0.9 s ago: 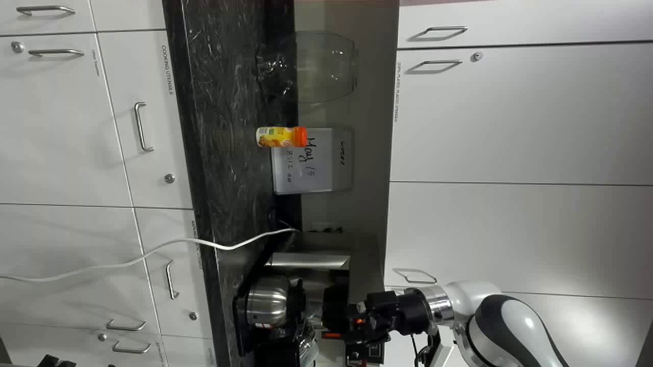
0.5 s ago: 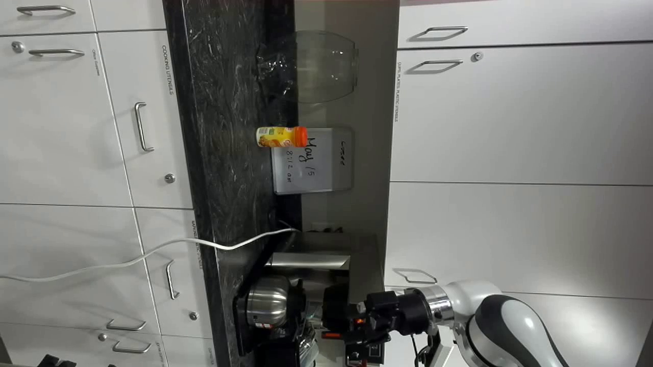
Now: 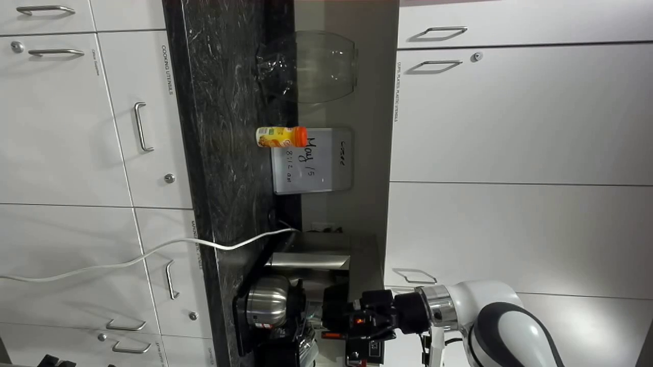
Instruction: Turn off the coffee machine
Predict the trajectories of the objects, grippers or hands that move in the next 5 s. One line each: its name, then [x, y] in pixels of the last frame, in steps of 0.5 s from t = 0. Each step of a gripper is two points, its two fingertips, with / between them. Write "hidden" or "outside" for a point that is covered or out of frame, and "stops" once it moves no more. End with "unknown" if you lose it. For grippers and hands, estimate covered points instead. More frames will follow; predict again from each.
gripper: [347, 331]/[342, 310] [355, 323]/[348, 301] [361, 335]/[354, 308] [366, 349]/[361, 319] [361, 342]/[358, 324] [361, 338]/[361, 337] [360, 341]/[360, 341] [360, 344]/[360, 343] [360, 341]/[360, 340] [359, 332]/[359, 332] [357, 325]/[357, 325]

